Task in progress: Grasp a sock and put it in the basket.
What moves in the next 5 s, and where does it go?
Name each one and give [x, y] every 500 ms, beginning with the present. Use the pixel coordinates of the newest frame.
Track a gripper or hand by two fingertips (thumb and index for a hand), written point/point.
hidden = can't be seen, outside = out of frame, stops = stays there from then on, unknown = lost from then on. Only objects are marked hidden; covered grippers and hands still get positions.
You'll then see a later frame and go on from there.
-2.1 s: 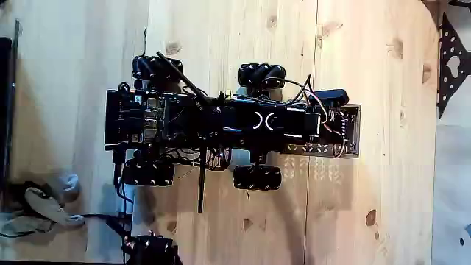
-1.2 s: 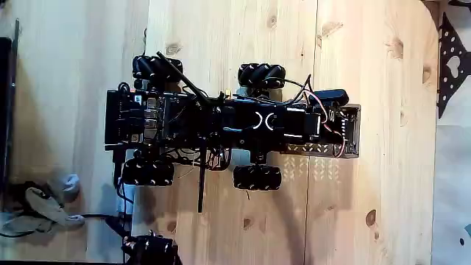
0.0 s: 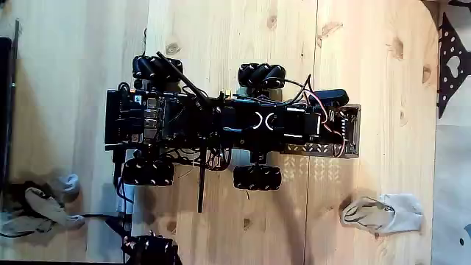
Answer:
human hand: outside outside [127, 256]/[152, 230] [137, 253]/[157, 231] [152, 253]/[144, 244] [148, 259]/[132, 257] outside outside outside outside outside
gripper: [342, 142]/[342, 142] [342, 142]/[342, 142] [343, 137]/[343, 137] [341, 151]/[341, 151] [369, 131]/[369, 131] [416, 128]/[416, 128] [449, 160]/[449, 160] [465, 186]/[465, 186] [437, 232]/[437, 232] [446, 237]/[446, 237] [442, 200]/[442, 200]

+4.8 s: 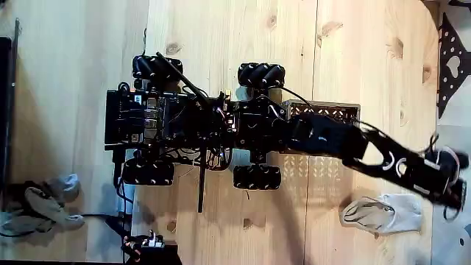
white ankle sock: [383, 213] [383, 213] [383, 213] [383, 213] [383, 213] [384, 213] [384, 210] [385, 192] [388, 184] [391, 172] [377, 151]
human hand: outside outside outside outside outside outside outside outside outside [148, 261]/[135, 252] [152, 255]/[147, 244]
gripper: [458, 214]/[458, 214] [419, 208]/[425, 189] [390, 223]/[395, 202] [380, 228]/[382, 203] [363, 215]/[362, 190] [370, 216]/[367, 201] [374, 212]/[374, 212] [401, 198]/[401, 197] [429, 176]/[429, 175] [409, 169]/[410, 168] [389, 147]/[389, 146]

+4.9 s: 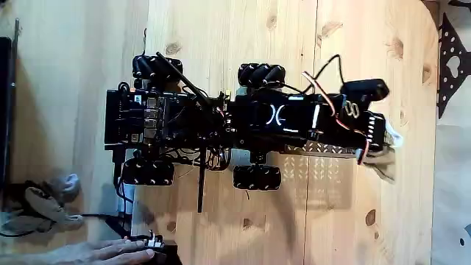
white ankle sock: [381, 151] [361, 152] [349, 152] hidden hidden hidden [341, 130] stops
human hand: [153, 253]/[144, 244] [146, 261]/[158, 247] [151, 247]/[159, 236] [153, 248]/[162, 236] [147, 247]/[154, 236] [150, 249]/[158, 236] [155, 245]/[162, 234] [151, 244]/[157, 232] outside outside outside
gripper: [395, 150]/[395, 149] [379, 152]/[379, 151] [366, 151]/[366, 150] [370, 153]/[373, 126] [385, 141]/[385, 135] [358, 145]/[358, 145] [339, 147]/[339, 147] [336, 147]/[336, 146] [341, 147]/[341, 147] stops

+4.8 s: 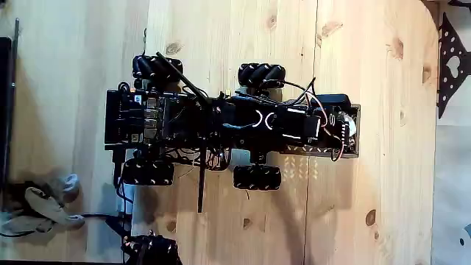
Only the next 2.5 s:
light patterned sock: [52, 208] [54, 208] [55, 207] [67, 203] [89, 191] [99, 185]
gray sock: [29, 225] [29, 225] [29, 225] [38, 226] [61, 228] [71, 229]
human hand: outside outside outside [53, 226]/[47, 210] outside [81, 222]/[90, 199]

